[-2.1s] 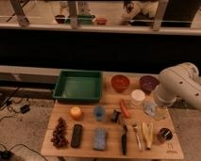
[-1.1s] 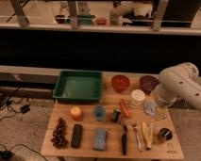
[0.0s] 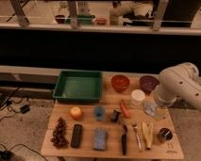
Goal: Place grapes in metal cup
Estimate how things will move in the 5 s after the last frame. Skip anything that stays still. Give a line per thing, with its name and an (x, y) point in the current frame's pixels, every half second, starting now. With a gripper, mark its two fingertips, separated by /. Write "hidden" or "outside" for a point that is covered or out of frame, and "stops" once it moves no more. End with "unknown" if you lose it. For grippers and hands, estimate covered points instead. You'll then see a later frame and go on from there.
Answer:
robot's right gripper: (157, 118)/(151, 95) (157, 118)/(151, 95) (157, 118)/(151, 95) (156, 118)/(151, 95) (153, 120)/(147, 97) (143, 124)/(137, 100) (133, 129)/(126, 105) (124, 136)/(117, 111) (116, 142)/(109, 116) (116, 142)/(109, 116) (107, 147)/(100, 120)

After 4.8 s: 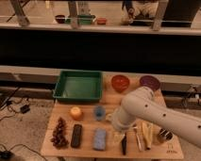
bunch of dark grapes: (60, 134) (60, 134) (60, 134) (60, 134) (60, 134) (60, 134) (60, 134) (60, 134) (61, 136) (62, 138) (62, 138)
robot's right gripper: (113, 144)/(106, 118) (96, 149)/(90, 123) (88, 152)/(82, 126) (79, 156)/(73, 129) (72, 158)/(65, 133) (65, 159)/(58, 134) (60, 157)/(53, 132) (58, 156)/(51, 133) (56, 154)/(49, 134) (52, 148)/(50, 141) (53, 146)/(52, 144)

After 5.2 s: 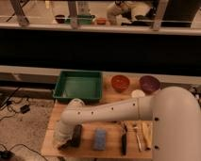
bunch of dark grapes: (62, 138) (62, 138) (60, 139) (60, 140) (59, 141) (59, 142) (65, 136) (73, 132) (80, 129) (79, 130) (78, 129)
robot's right gripper: (53, 146)/(52, 144) (53, 145)/(52, 144) (51, 144)/(51, 143) (52, 143)/(51, 142) (50, 141)/(49, 140) (52, 140)/(51, 138) (56, 135)/(56, 133) (70, 128)/(69, 126) (74, 126)/(74, 124) stops

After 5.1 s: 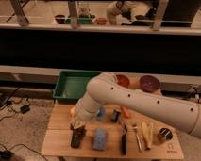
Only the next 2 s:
bunch of dark grapes: (78, 129) (89, 125) (102, 122) (114, 120) (120, 119)
robot's right gripper: (74, 126)/(74, 124) (86, 120)/(86, 118) (99, 116)/(99, 114) (114, 113)/(114, 111) (119, 112)/(118, 110)

